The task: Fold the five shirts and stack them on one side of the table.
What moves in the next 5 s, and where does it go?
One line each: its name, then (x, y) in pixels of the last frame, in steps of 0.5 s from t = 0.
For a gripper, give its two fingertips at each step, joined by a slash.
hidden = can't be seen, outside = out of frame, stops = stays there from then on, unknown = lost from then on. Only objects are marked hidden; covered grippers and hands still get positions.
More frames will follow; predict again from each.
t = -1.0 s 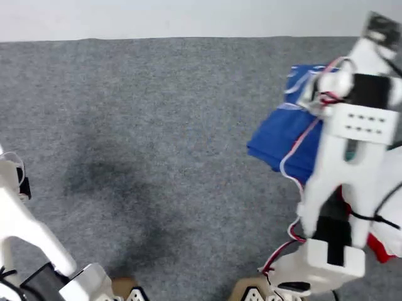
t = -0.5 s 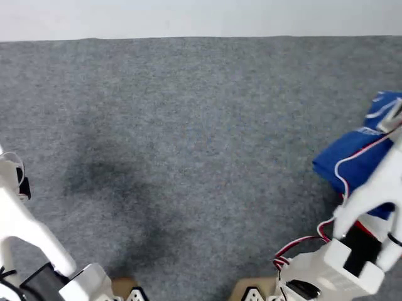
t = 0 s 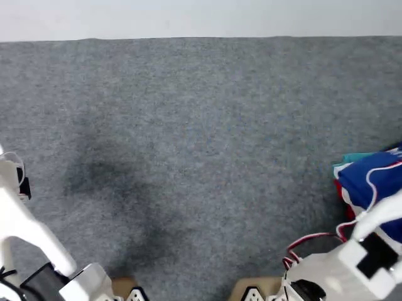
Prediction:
folded blue shirt: (391, 195) (393, 199) (395, 203) (396, 206) stops
left gripper: outside outside outside outside outside (55, 152)/(46, 153) (76, 158)/(68, 159) (110, 168)/(103, 169) (119, 186)/(114, 185) (122, 196)/(117, 194) (128, 204)/(123, 201)
right gripper: outside outside outside outside outside (379, 135)/(390, 140) (346, 154)/(355, 156) (291, 184)/(297, 182) (271, 197)/(276, 194) (255, 204)/(260, 201) (252, 213)/(257, 211)

